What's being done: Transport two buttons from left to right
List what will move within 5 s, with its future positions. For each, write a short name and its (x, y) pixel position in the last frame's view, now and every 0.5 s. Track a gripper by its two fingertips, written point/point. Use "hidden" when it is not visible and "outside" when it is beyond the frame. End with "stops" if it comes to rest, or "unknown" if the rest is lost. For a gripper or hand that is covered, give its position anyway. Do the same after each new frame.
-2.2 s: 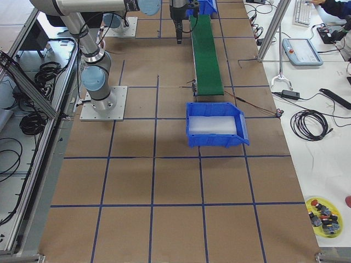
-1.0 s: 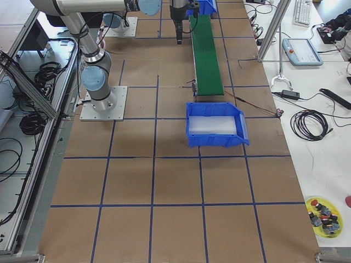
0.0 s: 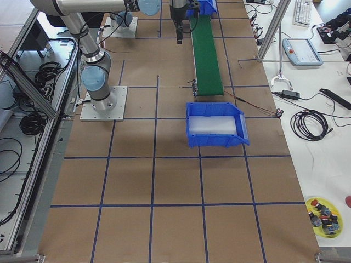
robot's left gripper: outside outside outside outside/(185, 1) (185, 0)/(185, 6) (186, 2)/(186, 7) (186, 4)/(186, 9) (186, 5)/(186, 8) outside/(188, 2) outside outside

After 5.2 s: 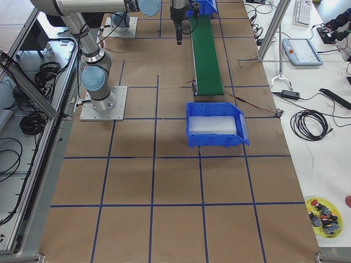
yellow-capped push button: hidden (200, 13) (200, 15) (201, 19) (201, 22) (202, 24) (202, 26) (202, 27) (202, 29) (202, 31) (203, 33)
robot's left gripper: outside (198, 6)/(198, 8) (198, 17)/(199, 20) (199, 20)/(200, 24) (200, 12)/(203, 18) outside/(200, 6) outside outside outside outside outside/(196, 1)

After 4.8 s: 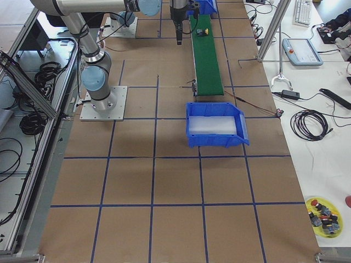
yellow-capped push button: (202, 32) (203, 34) (203, 36) (204, 38) (204, 40) (204, 42) (204, 44) (204, 46) (205, 48) (205, 50) (205, 53)
robot's left gripper: outside outside/(196, 4) (195, 2)/(196, 7) (197, 3)/(197, 8) (197, 4)/(197, 8) (198, 4)/(198, 6) outside outside outside outside/(198, 0) (198, 4)/(198, 7)
robot's right gripper: (179, 33)/(179, 44) (179, 33)/(179, 44) (179, 33)/(179, 44) (179, 33)/(179, 44) (179, 33)/(179, 44) (179, 33)/(180, 44) (179, 33)/(179, 44) (179, 33)/(180, 44) (180, 31)/(181, 42) (182, 31)/(183, 42) (189, 38)/(191, 48)

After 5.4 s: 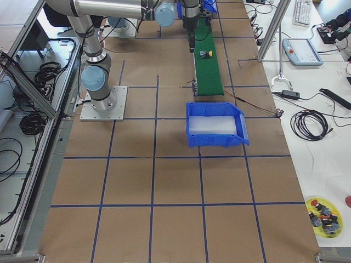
yellow-capped push button: (206, 54) (206, 57) (207, 59) (207, 61) (207, 63) (208, 66) (208, 68) (209, 71) (212, 82) (216, 94) (214, 105)
robot's left gripper: (198, 10)/(199, 13) (198, 15)/(198, 18) (200, 12)/(200, 17) (197, 1)/(198, 7) outside/(185, 0) outside outside stops
robot's right gripper: (190, 42)/(192, 52) (193, 47)/(194, 58) (203, 50)/(205, 61) (207, 55)/(208, 65) (211, 56)/(212, 67) (208, 58)/(208, 69) (208, 64)/(208, 74) (208, 69)/(208, 74) (212, 69)/(212, 74) (218, 89)/(219, 95) (215, 107)/(217, 113)

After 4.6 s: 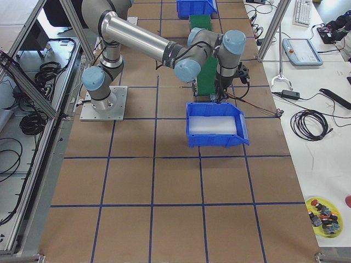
yellow-capped push button: (217, 98) (213, 108) (208, 119) (204, 126) (203, 127) stops
red-capped push button: hidden hidden hidden (203, 38) (203, 40) (203, 41) hidden hidden hidden hidden (205, 52)
robot's right gripper: (217, 97)/(219, 103) (214, 110)/(216, 116) (208, 120)/(210, 126) (202, 124)/(204, 130) (200, 124)/(202, 131) (200, 120)/(204, 132) (209, 113)/(213, 127) (213, 93)/(216, 108) (211, 64)/(214, 76) (205, 42)/(208, 52) (198, 40)/(202, 49)

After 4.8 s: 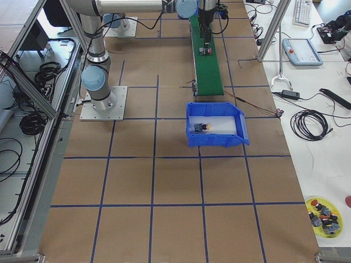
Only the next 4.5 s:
red-capped push button: (205, 51) (205, 53) (206, 56) (206, 58) (207, 60) (207, 62) (207, 64) (208, 67) (211, 67) (215, 66)
robot's right gripper: (202, 38)/(205, 48) (195, 43)/(198, 53) (194, 49)/(196, 59) (197, 52)/(198, 62) (202, 53)/(203, 63) (206, 55)/(206, 66) (207, 57)/(207, 68) (206, 61)/(206, 71) (205, 66)/(205, 73) (210, 67)/(211, 71)

